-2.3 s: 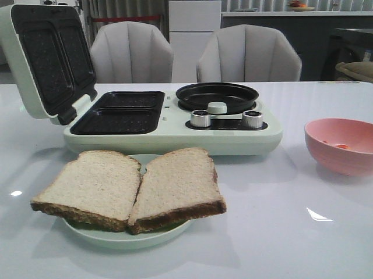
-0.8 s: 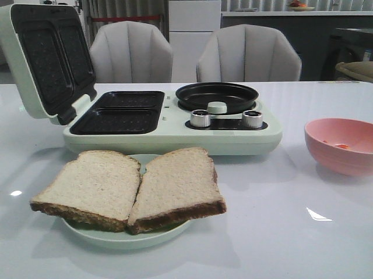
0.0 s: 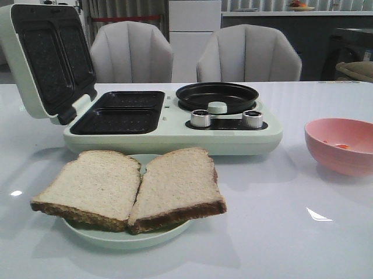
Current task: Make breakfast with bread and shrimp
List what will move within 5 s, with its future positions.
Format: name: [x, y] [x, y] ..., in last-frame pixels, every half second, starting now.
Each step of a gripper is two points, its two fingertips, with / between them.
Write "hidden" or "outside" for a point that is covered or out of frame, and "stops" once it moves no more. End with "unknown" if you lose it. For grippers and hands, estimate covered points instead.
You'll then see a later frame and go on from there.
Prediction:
bread slice: [90, 189] [90, 189] [90, 189] [90, 189] [90, 189] [90, 189] [90, 189] [93, 189] [96, 186] [97, 155] [98, 106]
bread slice: [177, 190] [177, 190] [177, 190] [177, 190] [177, 190] [177, 190] [177, 190] [172, 193] [166, 201] [166, 205] [166, 205]
pale green plate: [128, 201] [128, 201] [128, 201] [128, 201] [128, 201] [128, 201] [128, 201] [126, 203] [126, 207] stops
robot's left gripper: outside outside outside outside [33, 160]/[16, 208] [48, 177]/[25, 226] [60, 172]/[40, 215] [54, 177]/[41, 202] [49, 176]/[42, 189] [43, 134]/[40, 147] [26, 61]/[25, 75]

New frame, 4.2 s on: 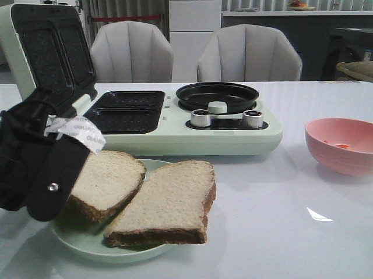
bread slice: [97, 184] [98, 134] [98, 85] [121, 52] [139, 47] [142, 65] [134, 81] [124, 94] [126, 97] stops
robot's left gripper: [48, 163]/[42, 175] [35, 105]/[33, 118] [28, 34]/[28, 49] outside [101, 4]/[103, 14] [108, 35]/[110, 42] [98, 64]/[100, 71] [94, 78]/[95, 85] [93, 62]/[101, 85] [84, 39]/[97, 65] outside

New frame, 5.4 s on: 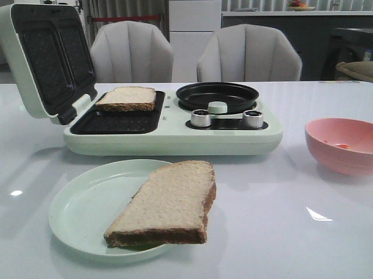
bread slice: [166, 205] [166, 205] [166, 205] [166, 205] [166, 205] [166, 205] [166, 205] [165, 205] [164, 206] [164, 195] [154, 136]
robot's right gripper: outside outside outside outside outside outside [289, 102]/[318, 134] [219, 140]/[243, 167] [186, 163]/[209, 186] [186, 167]/[198, 181] [170, 88]/[180, 103]

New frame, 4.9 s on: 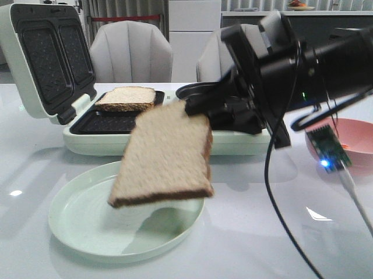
bread slice: [165, 155] [111, 60] [108, 97] [114, 103] [114, 107] [115, 111] stops
robot's right gripper: [182, 109]/[191, 124] [120, 12]/[133, 26] [114, 62]/[125, 71] [123, 67]/[140, 78] [126, 54]/[151, 65] [167, 12]/[193, 10] outside outside outside outside outside

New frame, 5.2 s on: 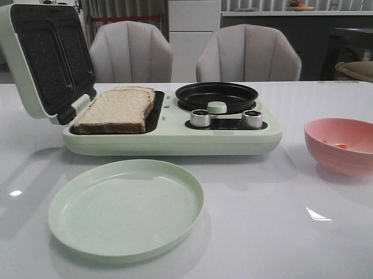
sandwich maker lid: [48, 62] [48, 62] [48, 62] [48, 62] [48, 62] [55, 60] [77, 64] [112, 86] [116, 92] stops
robot's left gripper: outside outside outside outside outside [11, 9]/outside outside [118, 22]/[132, 3] [123, 38]/[144, 21] outside outside

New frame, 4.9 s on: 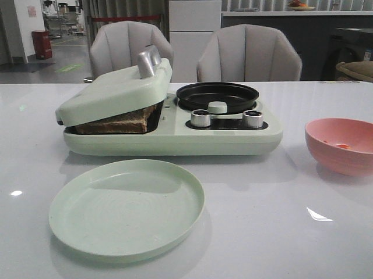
pink bowl with shrimp: [346, 146] [346, 146] [346, 146] [346, 146] [346, 146] [346, 146] [346, 146] [346, 146] [348, 146] [351, 146] [335, 116]

